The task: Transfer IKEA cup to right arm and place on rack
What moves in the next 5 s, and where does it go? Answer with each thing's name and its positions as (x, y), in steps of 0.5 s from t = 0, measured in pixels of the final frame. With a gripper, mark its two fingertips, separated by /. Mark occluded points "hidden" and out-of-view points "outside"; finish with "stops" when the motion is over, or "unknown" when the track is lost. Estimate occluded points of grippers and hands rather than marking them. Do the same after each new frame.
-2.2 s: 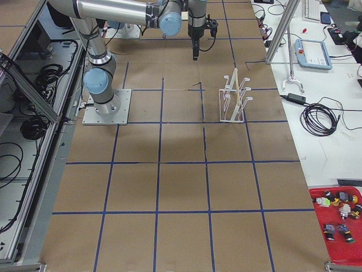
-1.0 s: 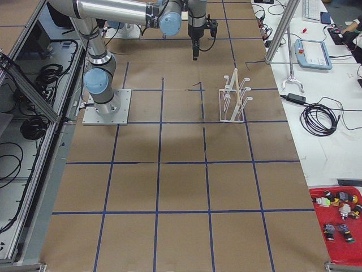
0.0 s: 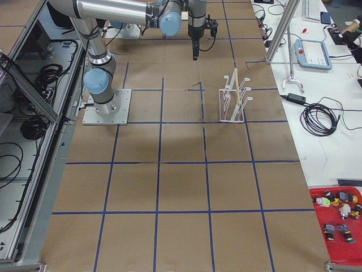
robot's left gripper: outside outside outside outside/(194, 6) (193, 6)/(192, 12) (191, 8)/(191, 13) (191, 11)/(191, 12) (193, 4)/(193, 4) outside outside outside
robot's right gripper: (195, 48)/(195, 60) (195, 48)/(195, 59) (197, 46)/(197, 58) (202, 44)/(201, 56) (209, 37)/(203, 51) (214, 28)/(207, 44) (209, 18)/(202, 34) (205, 8)/(198, 24) (204, 5)/(198, 21) stops

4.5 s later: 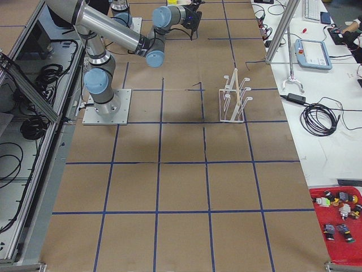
robot's left gripper: outside outside (210, 6)/(210, 6) (204, 12)/(203, 12) stops
robot's right gripper: (204, 4)/(199, 20) (205, 4)/(199, 21) (205, 6)/(199, 22) (208, 9)/(200, 25) (210, 14)/(201, 28) (210, 12)/(201, 26) (214, 11)/(205, 24) (217, 10)/(208, 23) stops

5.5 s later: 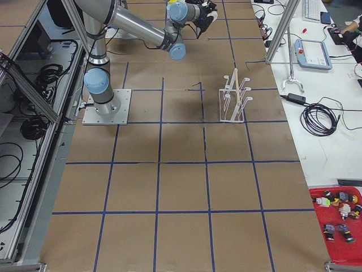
white cup: (211, 13) (212, 14) (218, 18) (224, 22) (234, 32) (247, 48) (249, 58) (249, 65) (249, 72) (246, 81) (245, 85)
robot's left gripper: (204, 11)/(204, 11) (207, 9)/(204, 10) (211, 5)/(202, 7) outside outside outside/(214, 0) outside outside outside outside outside
robot's right gripper: (216, 11)/(210, 20) (216, 10)/(210, 20) (217, 10)/(211, 20) (225, 14)/(220, 26) (235, 23)/(235, 36) (248, 42)/(252, 53) (260, 57)/(264, 66) (257, 64)/(261, 73) (252, 67)/(256, 76) (249, 66)/(255, 78) (249, 65)/(255, 78)

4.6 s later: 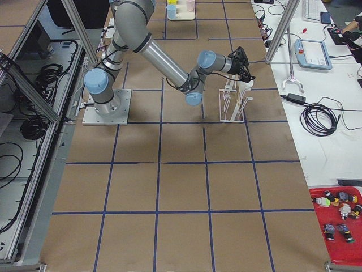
robot's left gripper: outside outside (174, 5)/(173, 10) (173, 9)/(173, 15) (173, 12)/(173, 14) (175, 9)/(175, 9) outside outside outside outside outside
robot's right gripper: (249, 66)/(255, 78) (250, 64)/(255, 76) (250, 51)/(256, 63) (242, 32)/(249, 45) (234, 22)/(234, 40) (229, 12)/(225, 30) (228, 7)/(223, 24) (228, 6)/(223, 24) (229, 6)/(224, 24) (229, 10)/(224, 27) (229, 13)/(223, 29)

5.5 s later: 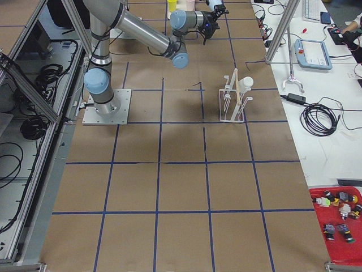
light blue cup: (215, 2) (212, 4) (210, 6) (211, 8) (212, 10) (212, 11) (212, 11) (212, 11) (212, 11) (212, 11) (216, 16)
robot's left gripper: (211, 4)/(210, 4) (206, 8)/(206, 8) (206, 9)/(206, 9) (206, 9)/(206, 9) (206, 9)/(206, 9) (206, 9)/(206, 9) (206, 9)/(206, 9) (206, 9)/(206, 9) (209, 8)/(206, 8) (213, 4)/(202, 5) outside
robot's right gripper: (229, 13)/(220, 27) (226, 13)/(217, 26) (223, 13)/(215, 26) (221, 12)/(212, 25) (219, 10)/(210, 22) (219, 8)/(210, 20) (219, 7)/(211, 19) (218, 8)/(212, 17) (217, 8)/(211, 17) (218, 9)/(212, 17) (222, 12)/(216, 21)

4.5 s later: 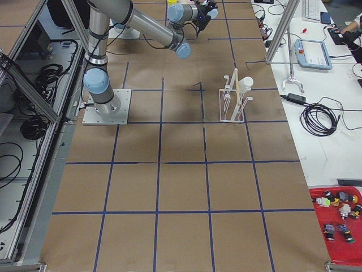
light blue cup: (212, 11) (216, 16) (224, 22) (233, 35) (243, 50) (253, 66) (263, 84) (259, 93) (254, 97) (248, 101) (247, 103)
robot's left gripper: (213, 4)/(202, 5) outside outside outside outside outside stops
robot's right gripper: (218, 9)/(212, 17) (222, 12)/(216, 21) (229, 16)/(224, 26) (237, 23)/(235, 35) (246, 39)/(247, 51) (258, 60)/(259, 71) (269, 79)/(271, 89) (263, 88)/(265, 98) (258, 88)/(259, 98) (255, 88)/(256, 98) (254, 86)/(256, 99)

